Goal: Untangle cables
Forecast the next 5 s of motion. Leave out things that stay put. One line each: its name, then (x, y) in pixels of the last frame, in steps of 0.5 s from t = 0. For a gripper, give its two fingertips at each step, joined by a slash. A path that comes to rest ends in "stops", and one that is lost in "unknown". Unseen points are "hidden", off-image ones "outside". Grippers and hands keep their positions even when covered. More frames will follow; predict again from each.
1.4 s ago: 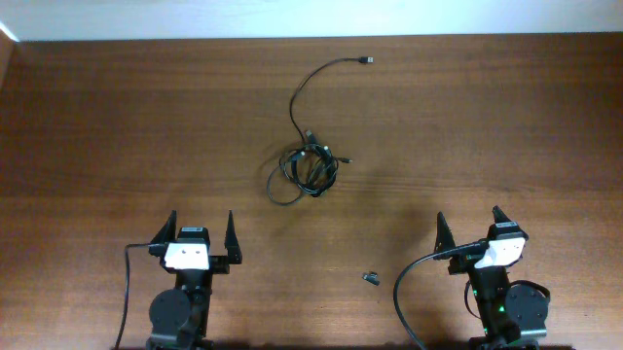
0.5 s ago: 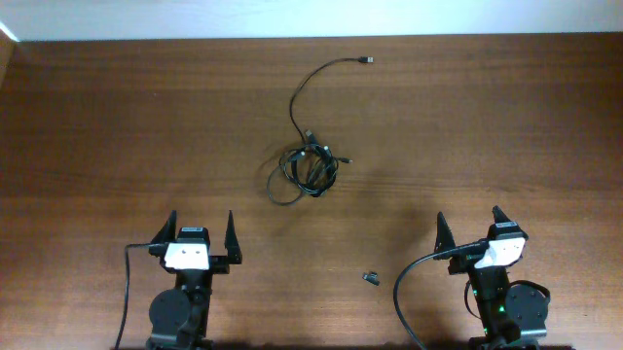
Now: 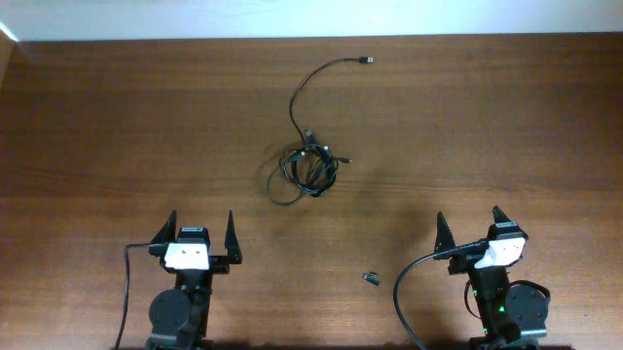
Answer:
robot's left gripper: (177, 214)/(230, 214) (177, 214)/(230, 214) (177, 214)/(230, 214) (177, 214)/(230, 214) (177, 214)/(230, 214) (177, 214)/(230, 214) (178, 215)/(230, 216) (173, 191)/(229, 195) (210, 109)/(259, 121) (253, 122)/(290, 141) (277, 140)/(310, 160)

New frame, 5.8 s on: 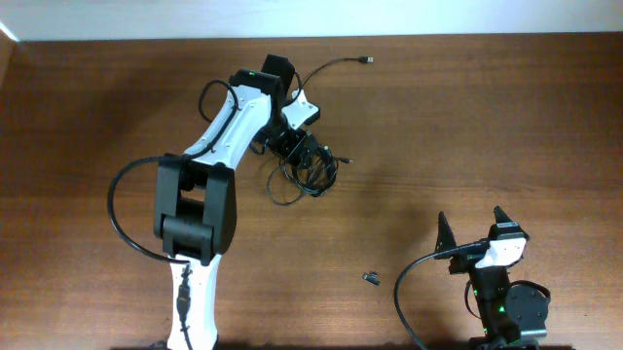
tangled black cables: (311, 162) (307, 159) (304, 130) (306, 98) (306, 104) (306, 110) (313, 101) (326, 90) (311, 104) (273, 119) (265, 123)
robot's left gripper: (277, 147)/(309, 166) (293, 166)/(293, 166) (294, 108)/(294, 108) (294, 66)/(294, 67) (306, 56)/(307, 56) (307, 55)/(307, 55) (320, 48)/(321, 48) outside outside (199, 59)/(253, 40) (204, 75)/(256, 59)
robot's right gripper: (443, 214)/(495, 209) (443, 214)/(495, 209) (443, 214)/(494, 209) (444, 213)/(495, 208) (446, 207)/(500, 195) (444, 180)/(497, 168) (386, 149)/(416, 137) (377, 146)/(393, 146) stops

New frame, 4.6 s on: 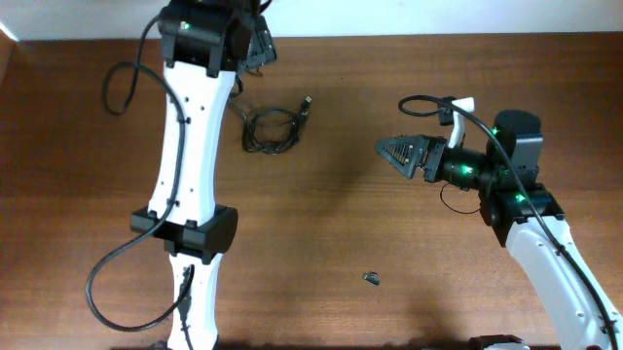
robot's left gripper: (201, 67)/(254, 49) (204, 75)/(256, 59) (204, 76)/(256, 59) (204, 76)/(256, 59) (204, 76)/(256, 59) (204, 76)/(256, 59) (207, 77)/(259, 61) (234, 106)/(277, 125) (242, 120)/(280, 142) (251, 132)/(284, 157) (264, 143)/(279, 155)
robot's right gripper: (378, 144)/(395, 145) (379, 142)/(397, 143) (378, 145)/(397, 147) (379, 146)/(398, 149) (384, 149)/(408, 160) (389, 147)/(415, 160) (397, 152)/(427, 168) stops

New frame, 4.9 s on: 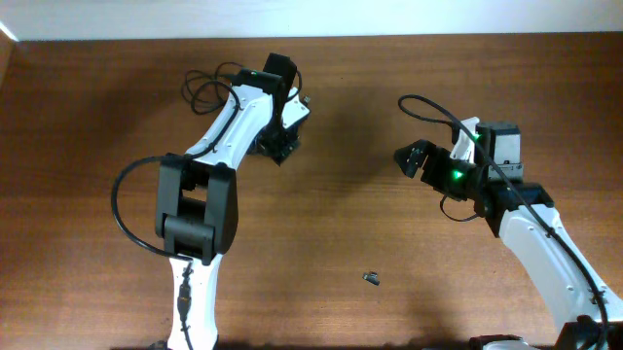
tangled black cables: (257, 122) (257, 122) (263, 115) (294, 82) (302, 102) (312, 125) (331, 145) (329, 141) (348, 134) (358, 140) (356, 140)
robot's left gripper: (258, 138)/(283, 160) (264, 143)/(279, 156) (271, 153)/(271, 153) (275, 54)/(275, 54) (284, 54)/(284, 54) (321, 92)/(321, 92) (344, 106)/(344, 106) (341, 75)/(341, 75) (357, 68)/(357, 68) (365, 86)/(365, 86) (353, 79)/(353, 79)
robot's right gripper: (397, 154)/(428, 171) (397, 154)/(428, 171) (397, 155)/(428, 172) (397, 155)/(428, 172) (382, 119)/(401, 111) (386, 103)/(399, 104) (388, 99)/(386, 114) (360, 116)/(361, 131) (361, 120)/(367, 131) (370, 117)/(380, 133) (385, 140)/(403, 159)

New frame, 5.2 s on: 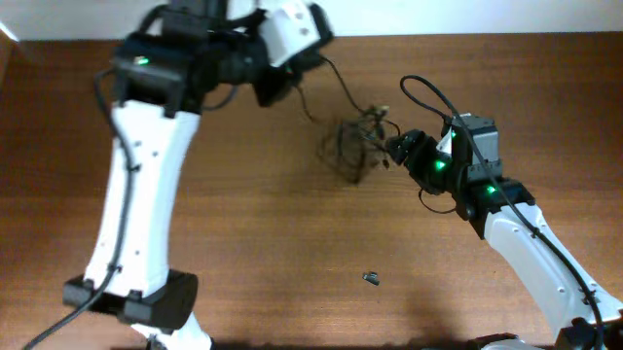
tangled black cables: (352, 138) (281, 123) (277, 130) (350, 156) (337, 156) (333, 142) (338, 144) (351, 155) (357, 157) (350, 162) (349, 174)
robot's left gripper: (320, 61)/(320, 61) (241, 35)/(241, 35) (247, 51)/(247, 51) (352, 70)/(352, 70) (357, 54)/(357, 54) (350, 40)/(350, 40) (347, 53)/(347, 53) (364, 80)/(364, 80) (323, 49)/(353, 96) (315, 55)/(348, 103) (338, 58)/(366, 108)
robot's right gripper: (389, 142)/(407, 161) (394, 152)/(415, 171) (386, 128)/(403, 143) (364, 122)/(379, 133) (343, 136)/(358, 144) (317, 161)/(329, 162) (326, 140)/(348, 143) (349, 119)/(371, 125) (386, 137)/(386, 138) (373, 103)/(373, 103) (367, 129)/(367, 129)

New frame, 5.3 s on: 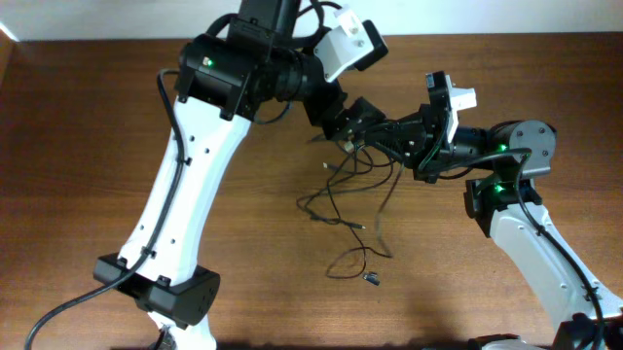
tangled black cables: (355, 185) (367, 177) (368, 173) (368, 183) (368, 180) (368, 173) (366, 162) (360, 151) (354, 156) (356, 165) (366, 170)
robot's left gripper: (359, 69)/(383, 117) (356, 86)/(376, 137) (349, 91)/(365, 149) (347, 89)/(364, 143) (347, 113)/(359, 167) (361, 111)/(370, 159) (366, 134)/(366, 136) (326, 109)/(327, 111) (338, 121)/(338, 124) (351, 140)/(352, 142) (370, 148)/(370, 150)
robot's right gripper: (368, 136)/(368, 135) (378, 131)/(378, 131) (379, 128)/(379, 128) (379, 144)/(379, 144) (379, 143)/(379, 142) (379, 141)/(379, 138) (394, 131)/(394, 126) (443, 117)/(443, 117) (408, 127)/(408, 123) stops

